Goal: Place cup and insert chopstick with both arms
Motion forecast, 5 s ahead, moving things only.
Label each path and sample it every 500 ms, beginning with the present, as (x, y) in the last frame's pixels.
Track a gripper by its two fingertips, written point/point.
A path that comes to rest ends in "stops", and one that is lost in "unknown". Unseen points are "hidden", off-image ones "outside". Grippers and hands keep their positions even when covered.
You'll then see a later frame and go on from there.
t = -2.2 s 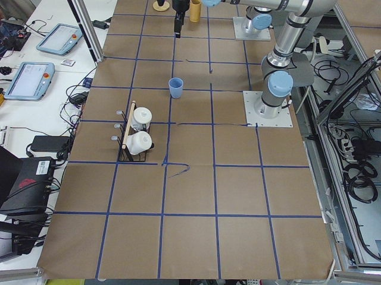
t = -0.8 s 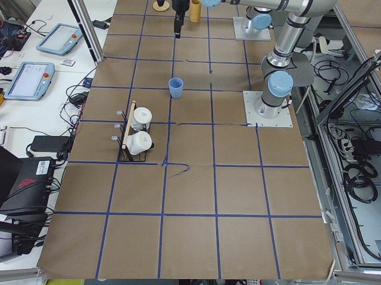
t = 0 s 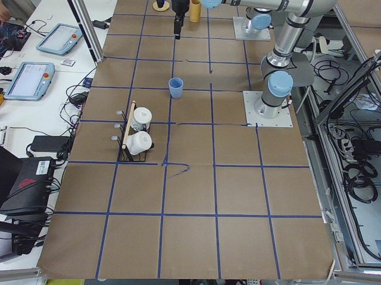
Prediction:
light blue cup: (176, 88) (176, 88) (176, 88) (176, 88) (174, 87) (171, 83) (174, 72) (176, 60) (177, 54) stops
robot's left gripper: (178, 40)/(181, 28) (174, 54)/(177, 42) (175, 75)/(178, 64) (175, 83)/(179, 73) (174, 83)/(176, 79) (170, 75)/(170, 75) (171, 53)/(171, 53) (178, 50)/(178, 49) (178, 48)/(179, 47) (172, 41)/(177, 32) (175, 42)/(177, 30)

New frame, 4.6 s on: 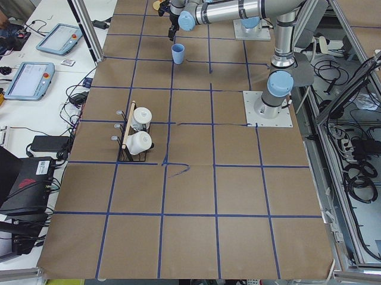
robot's left gripper: (172, 40)/(177, 30) (175, 42)/(177, 30) (180, 44)/(181, 32) stops
robot's right gripper: outside outside outside outside outside outside outside outside outside (170, 13)/(171, 12) (173, 20)/(173, 19)

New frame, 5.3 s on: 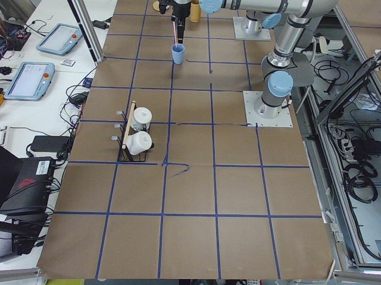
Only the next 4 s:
pink chopstick: (176, 36) (176, 40) (175, 44) (171, 48) stops
robot's right gripper: (174, 22)/(174, 21) (176, 27)/(176, 26) (174, 28)/(175, 23) (165, 12)/(166, 4) (173, 0)/outside outside stops

